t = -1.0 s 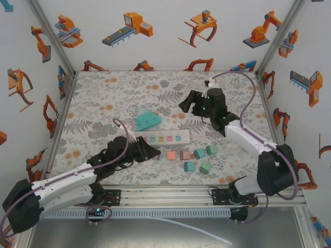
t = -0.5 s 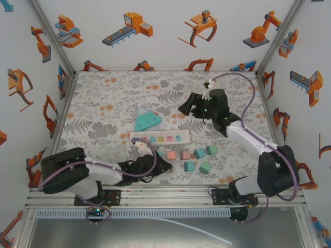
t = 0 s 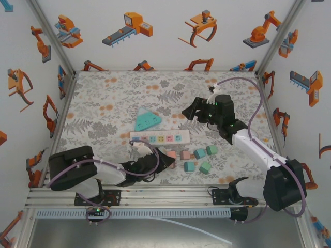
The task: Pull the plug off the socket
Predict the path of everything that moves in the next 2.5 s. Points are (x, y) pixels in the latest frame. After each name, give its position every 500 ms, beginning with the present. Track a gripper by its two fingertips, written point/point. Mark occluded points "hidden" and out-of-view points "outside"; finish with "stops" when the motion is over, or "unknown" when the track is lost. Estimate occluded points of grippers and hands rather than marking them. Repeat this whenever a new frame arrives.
robot's left gripper: (164, 157)/(169, 154) (153, 149)/(162, 145) (108, 121)/(127, 116) (82, 127)/(101, 122) (83, 128)/(101, 124) (90, 119)/(107, 116)
robot's right gripper: (188, 103)/(198, 105) (188, 100)/(199, 102) (214, 99)/(229, 104) (236, 114)/(254, 121) (226, 118)/(243, 122) (225, 115)/(242, 118)

